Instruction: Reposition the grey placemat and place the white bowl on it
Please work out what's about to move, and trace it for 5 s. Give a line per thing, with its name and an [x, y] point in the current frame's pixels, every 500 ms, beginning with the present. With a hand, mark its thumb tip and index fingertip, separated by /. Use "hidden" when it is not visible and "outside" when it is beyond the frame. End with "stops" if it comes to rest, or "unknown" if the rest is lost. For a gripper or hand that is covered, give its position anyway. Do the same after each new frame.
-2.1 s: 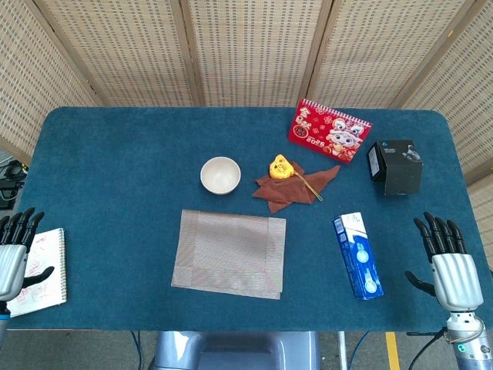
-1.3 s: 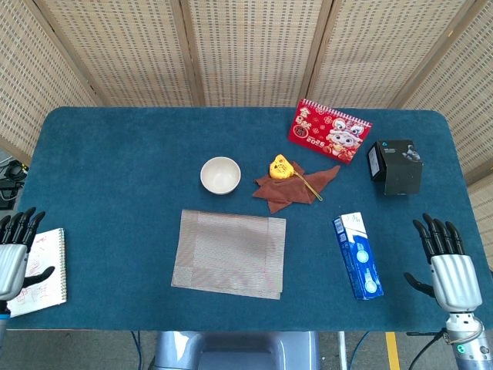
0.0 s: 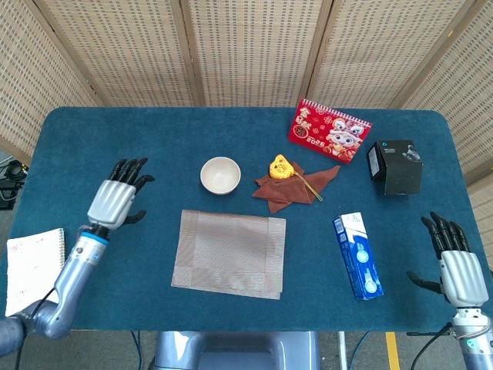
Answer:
white bowl: [220, 176] [220, 176] [220, 176] [226, 177] [216, 173] [164, 173] [127, 188] [119, 193] stops
left robot hand: [145, 212]/[153, 179] [189, 202]/[198, 180] [212, 199]/[220, 185] [218, 193]/[223, 186] [205, 188]/[210, 180] [153, 193]/[155, 187] [119, 210]/[121, 201] [110, 219]/[110, 191] [125, 234]/[129, 199] [156, 254]/[168, 226] [170, 282]/[191, 245]
right robot hand: [408, 273]/[422, 218] [412, 270]/[430, 214] [413, 269]/[432, 214] [412, 268]/[433, 212] [413, 268]/[434, 212] [407, 272]/[426, 215] [401, 276]/[416, 220] [398, 278]/[412, 221] [399, 279]/[414, 222] stops

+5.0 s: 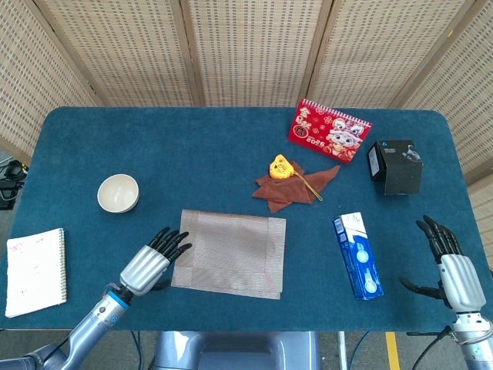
grey placemat: [230, 254] [230, 254] [230, 254] [230, 254] [232, 253] [232, 252] [232, 253] [231, 253] [230, 252] [229, 246] [231, 225]
left robot hand: [170, 282]/[191, 245] [170, 284]/[189, 254] [173, 284]/[190, 255] [176, 281]/[191, 256] [180, 277]/[189, 261] [182, 275]/[188, 266] [181, 271]/[184, 268] [182, 260]/[185, 258] [186, 230]/[189, 228] [187, 189]/[189, 185] [173, 161]/[174, 150]
right robot hand: [401, 278]/[417, 221] [401, 278]/[418, 221] [401, 279]/[418, 222] [400, 279]/[417, 222] [400, 280]/[417, 222] [399, 281]/[416, 223] [399, 281]/[416, 223] [400, 280]/[418, 223] [401, 279]/[419, 221] [412, 271]/[435, 215] [415, 269]/[438, 213]

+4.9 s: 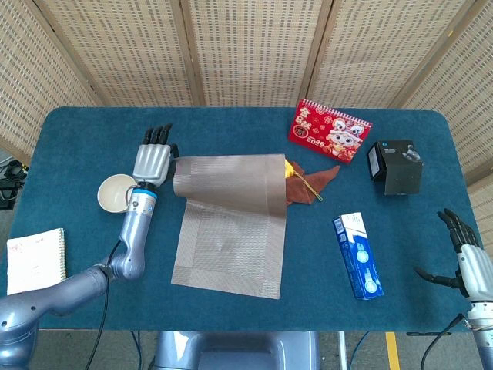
left robot hand: [176, 160]/[177, 156] [162, 163]/[159, 122] [143, 170]/[143, 131] [80, 225]/[75, 182] [37, 265]/[23, 223] [19, 272]/[0, 235] [8, 270]/[0, 235] stops
right robot hand: [415, 268]/[438, 213] [412, 270]/[434, 214] [408, 272]/[428, 216] [401, 278]/[416, 222] [379, 285]/[379, 230] [329, 299]/[307, 253] [291, 306]/[270, 273] [280, 295]/[264, 262] [279, 294]/[263, 259] [275, 291]/[261, 256] [271, 287]/[263, 264]

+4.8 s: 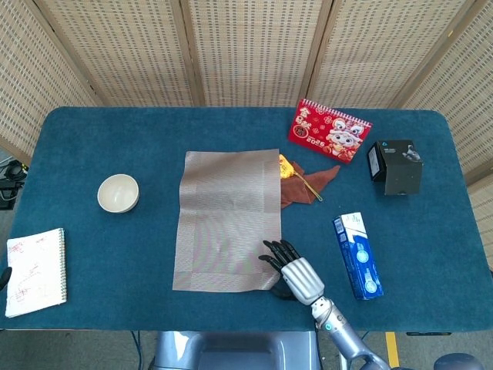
grey placemat: [230, 223] [230, 223] [231, 224] [235, 225] [250, 228] [279, 229] [295, 227] [302, 222] [312, 218] stops
left robot hand: [10, 267]/[0, 235] [9, 267]/[0, 235] [11, 267]/[0, 236] [12, 267]/[0, 237] [16, 267]/[3, 240] [20, 268]/[8, 242] [23, 269]/[12, 242] [26, 269]/[15, 243] [26, 269]/[16, 243] [28, 270]/[18, 243] [37, 267]/[26, 236]
right robot hand: [271, 288]/[259, 257] [270, 286]/[268, 274] [273, 286]/[272, 277] [279, 284]/[279, 276] [310, 270]/[309, 259] [354, 251]/[353, 238] [375, 235]/[374, 223] [381, 220]/[379, 209] [389, 204]/[388, 192] [404, 207]/[419, 162] [419, 234]/[446, 181]

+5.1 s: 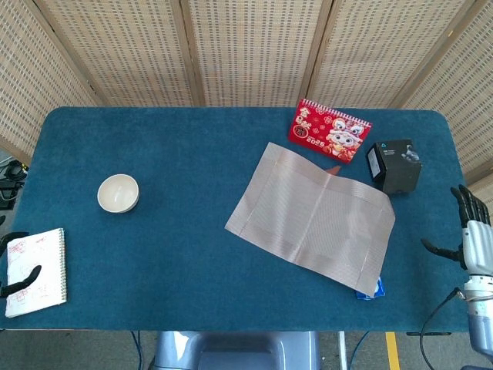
grey placemat: [313, 219] [313, 219] [313, 219] [313, 219] [313, 219] [314, 219] [314, 219] [308, 223] [297, 226] [282, 233] [268, 243]
left robot hand: [39, 267]/[28, 234] [88, 233]/[84, 192] [154, 224]/[163, 184] [201, 227]/[217, 192] [222, 232]/[242, 199] [231, 230]/[250, 202] [236, 222]/[247, 205] [233, 217]/[240, 210] [219, 214]/[225, 207] [203, 224]/[209, 220] [195, 250]/[200, 245]
right robot hand: [422, 240]/[451, 188] [423, 250]/[455, 198] [428, 250]/[466, 197] [431, 248]/[472, 195] [434, 246]/[478, 193] [437, 245]/[484, 192] [438, 245]/[487, 192] [437, 245]/[485, 192] [432, 248]/[478, 193] [427, 250]/[470, 195] [422, 252]/[464, 197]

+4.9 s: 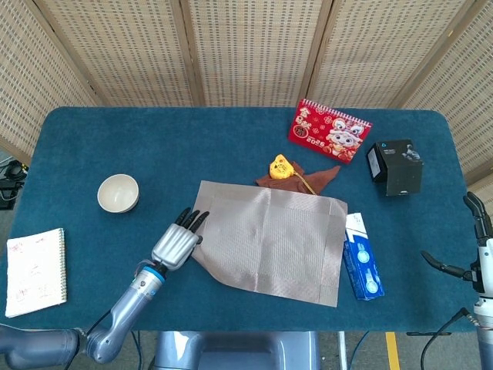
white bowl: [118, 193] [118, 193] [118, 193] [118, 193] [118, 193] [118, 193] [118, 193] [118, 193] [124, 191] [149, 193] [207, 215]
grey placemat: [270, 241] [260, 249] [258, 251] stops
left robot hand: [196, 246]/[201, 241] [190, 265]/[195, 261] [185, 278]/[206, 243] [151, 273]/[164, 234] [116, 263]/[120, 224] [79, 233]/[79, 208] [98, 218]/[99, 197] [112, 215]/[113, 203] [119, 213]/[120, 205] [141, 215]/[142, 210] [193, 234]/[196, 229]
right robot hand: [422, 252]/[465, 197] [420, 254]/[460, 198] [418, 254]/[458, 199] [414, 257]/[450, 201] [409, 259]/[444, 203] [407, 261]/[440, 204] [408, 260]/[441, 204] [408, 260]/[442, 203] [408, 261]/[442, 203] [408, 261]/[442, 203] [412, 260]/[449, 203]

